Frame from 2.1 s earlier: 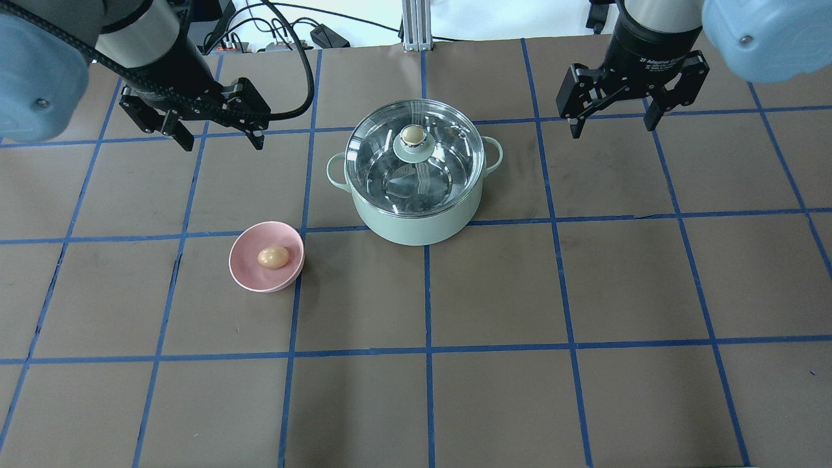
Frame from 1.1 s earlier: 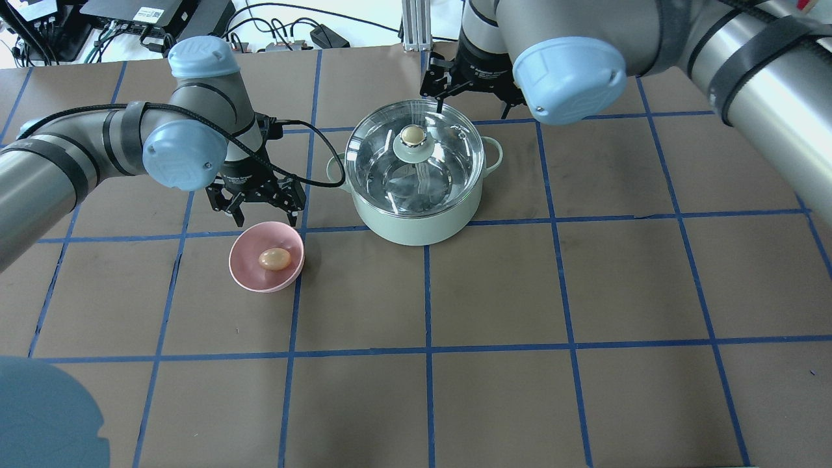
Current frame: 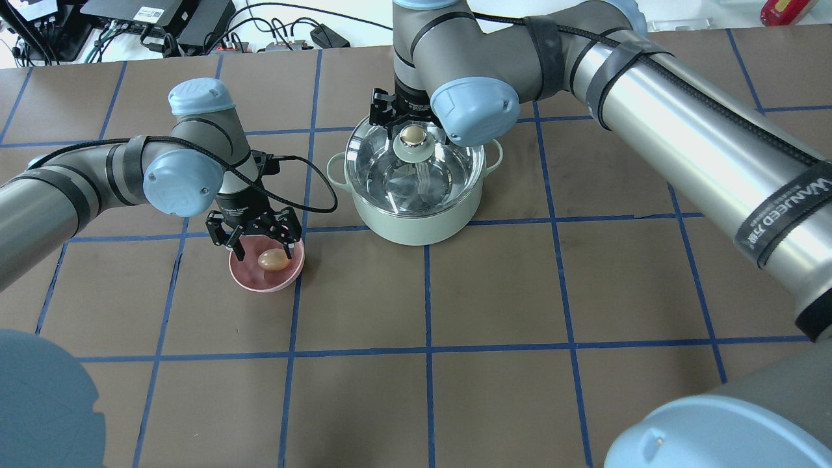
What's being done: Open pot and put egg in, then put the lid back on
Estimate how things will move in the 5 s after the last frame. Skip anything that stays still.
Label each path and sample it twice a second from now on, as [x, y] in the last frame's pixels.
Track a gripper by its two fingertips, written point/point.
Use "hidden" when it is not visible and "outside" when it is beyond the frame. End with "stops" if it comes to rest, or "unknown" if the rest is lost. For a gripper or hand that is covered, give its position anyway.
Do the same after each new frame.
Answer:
brown egg: [274, 259] [274, 259] [274, 259] [275, 259] [279, 251] [294, 216] [309, 181] [342, 169] [395, 179] [408, 182] [408, 182]
glass pot lid with knob: [415, 156] [415, 156] [415, 156] [415, 156] [435, 153] [512, 146] [588, 140] [638, 139] [662, 144] [657, 144] [643, 141]
robot's left gripper: [247, 258]/[290, 256] [250, 259]/[292, 257] [252, 261]/[292, 259] [258, 264]/[294, 262] [260, 263]/[290, 261] [245, 228]/[278, 226] [280, 179]/[316, 174] [364, 167]/[397, 159] [391, 185]/[422, 177] [394, 186]/[426, 178] [378, 173]/[426, 160]
robot's right gripper: [394, 138]/[444, 143] [395, 138]/[438, 141] [397, 138]/[436, 141] [402, 139]/[429, 141] [409, 128]/[438, 129] [467, 104]/[499, 101] [580, 107]/[616, 103] [642, 112]/[681, 107] [647, 117]/[686, 111] stops

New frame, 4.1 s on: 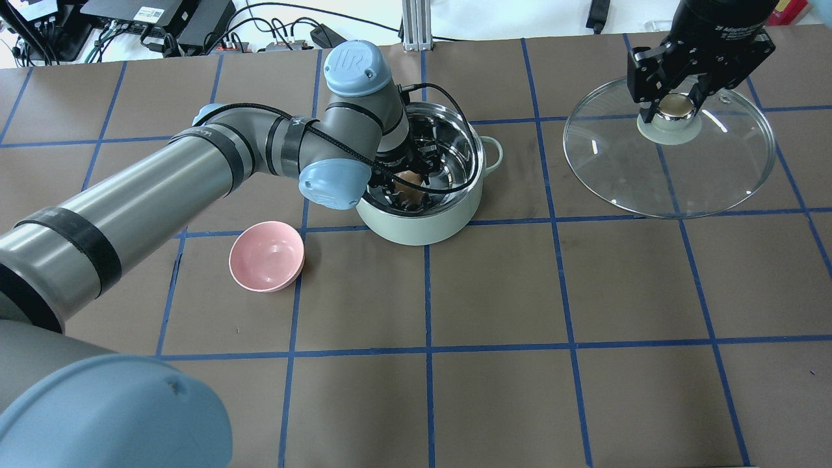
glass pot lid with knob: [668, 146] [654, 143] [639, 141] [606, 142] [520, 156] [433, 169] [426, 168] [419, 167] [412, 166] [413, 164] [412, 159]
robot's left gripper: [393, 187]/[423, 179] [390, 183]/[429, 172] [372, 174]/[423, 161] [345, 198]/[406, 184] [302, 195]/[368, 185] [215, 173]/[280, 172] [187, 168]/[252, 170] stops
robot's right gripper: [647, 118]/[686, 112] [647, 121]/[685, 115] [647, 119]/[686, 114] [592, 106]/[628, 105] [486, 116]/[518, 114] [420, 151]/[449, 147] [401, 151]/[429, 147] [399, 152]/[426, 147] [398, 152]/[425, 146] [398, 152]/[424, 145] [396, 140]/[422, 134]

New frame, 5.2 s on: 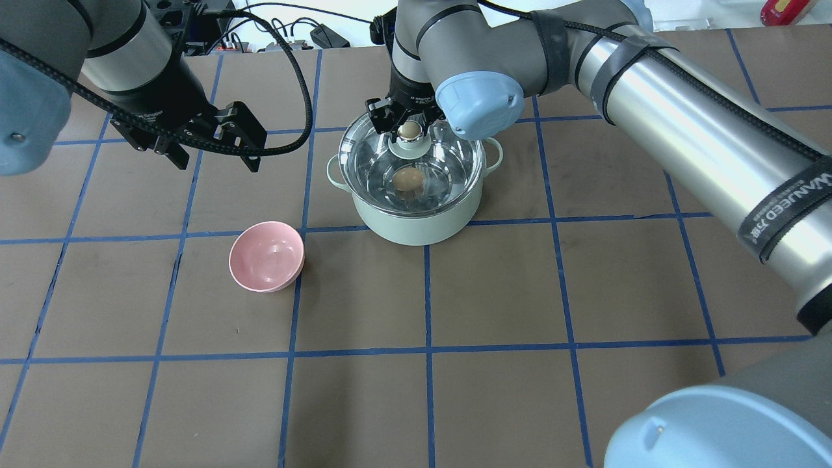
robot's right gripper: [396, 139]/[422, 133] [396, 139]/[422, 133] [397, 141]/[423, 135] [398, 141]/[424, 135] [399, 140]/[425, 134] [400, 141]/[426, 134] [400, 138]/[427, 132] [392, 135]/[435, 127] [448, 105]/[503, 101] [544, 107]/[609, 106] [556, 121]/[623, 121]

